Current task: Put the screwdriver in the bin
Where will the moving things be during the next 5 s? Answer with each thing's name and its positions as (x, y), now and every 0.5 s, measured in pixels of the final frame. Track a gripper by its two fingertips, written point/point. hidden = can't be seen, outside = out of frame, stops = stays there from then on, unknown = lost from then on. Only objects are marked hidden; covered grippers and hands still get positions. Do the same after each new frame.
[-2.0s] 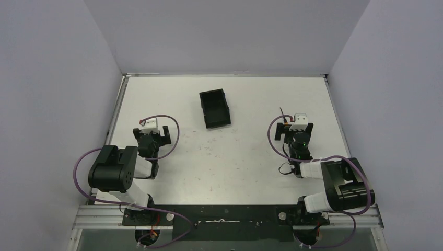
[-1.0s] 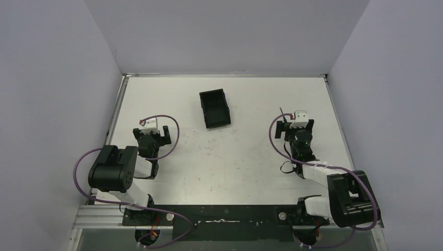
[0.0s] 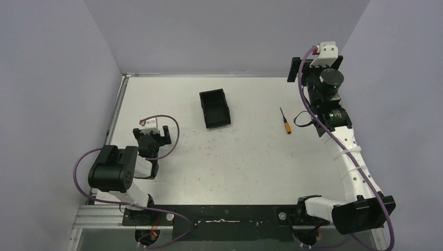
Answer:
screwdriver with orange handle: (285, 121) (285, 121) (285, 121) (285, 121) (285, 121) (285, 121) (286, 121) (282, 110) (277, 98) (272, 86) (249, 85)
right gripper: (291, 81)/(332, 80) (287, 84)/(326, 83) (285, 88)/(319, 87) (282, 98)/(312, 98) (280, 115)/(303, 115) (281, 122)/(297, 121) (284, 122)/(291, 122) (281, 111)/(286, 111) (275, 100)/(281, 100) (270, 88)/(276, 88) (247, 88)/(254, 88)

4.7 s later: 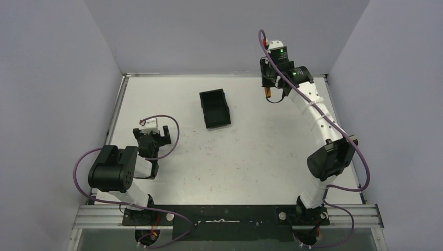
screwdriver with orange handle: (267, 83) (237, 87) (216, 95) (214, 108) (217, 112) stops
right gripper: (264, 86)/(271, 86) (236, 90)/(242, 89) (214, 98)/(220, 96) (212, 110)/(217, 107) (214, 113)/(219, 110) (210, 110)/(222, 107) (207, 108)/(224, 104) (208, 96)/(229, 92) (218, 85)/(245, 80) (244, 75)/(276, 72) (271, 74)/(307, 73)

